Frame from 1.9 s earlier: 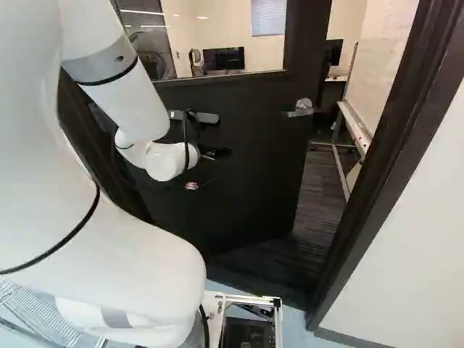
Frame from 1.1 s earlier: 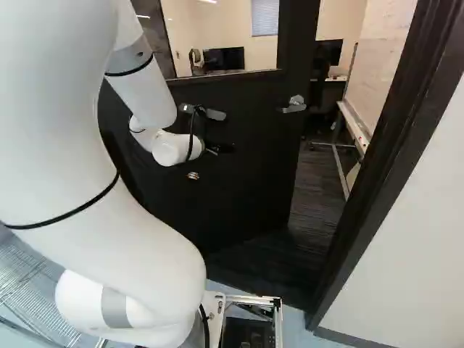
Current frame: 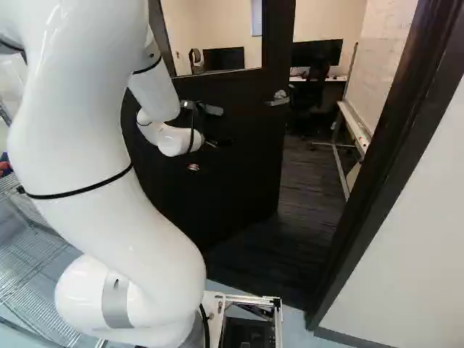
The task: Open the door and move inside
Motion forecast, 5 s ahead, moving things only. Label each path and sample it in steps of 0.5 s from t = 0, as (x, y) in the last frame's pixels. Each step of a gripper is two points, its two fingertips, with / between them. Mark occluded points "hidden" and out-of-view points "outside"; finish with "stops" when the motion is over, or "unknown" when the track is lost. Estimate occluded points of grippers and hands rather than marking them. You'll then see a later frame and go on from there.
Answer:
dark door with window: (211, 113) (207, 112) (203, 110) (198, 109) (192, 108) (185, 107) (178, 106) (170, 105) (162, 105) (154, 104) (155, 104)
black robot gripper: (231, 140)/(232, 144) (228, 138)/(229, 142) (224, 136)/(225, 140) (220, 134)/(221, 138) (215, 131)/(216, 135) (211, 128)/(211, 133) (206, 125)/(206, 129) (201, 122)/(202, 127) (197, 121)/(198, 126) (194, 120)/(194, 125) (199, 121)/(200, 125)

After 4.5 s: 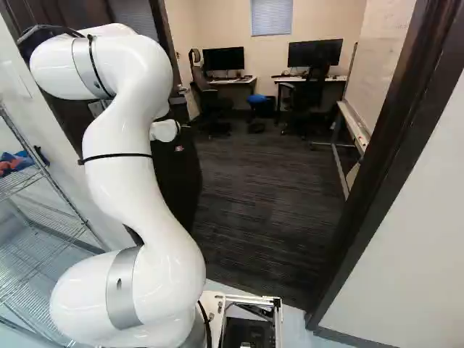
black robot gripper: (194, 120)/(194, 125) (199, 121)/(200, 125) (204, 121)/(205, 125) (209, 122)/(210, 126) (212, 124)/(213, 128) (216, 126)/(217, 131) (219, 128)/(220, 133) (222, 133)/(223, 138) (226, 140)/(227, 145) (230, 149)/(231, 155) (233, 159)/(235, 166)

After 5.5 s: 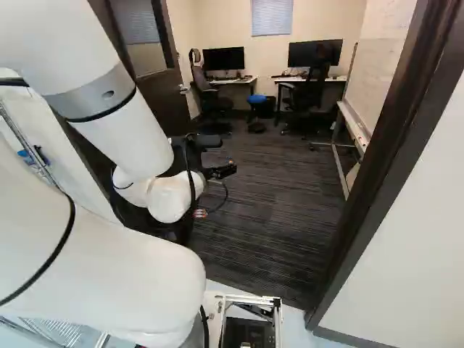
dark door with window: (155, 104) (155, 104) (144, 110) (123, 117) (101, 127) (80, 137) (59, 150) (42, 164) (28, 179) (17, 196) (9, 214)

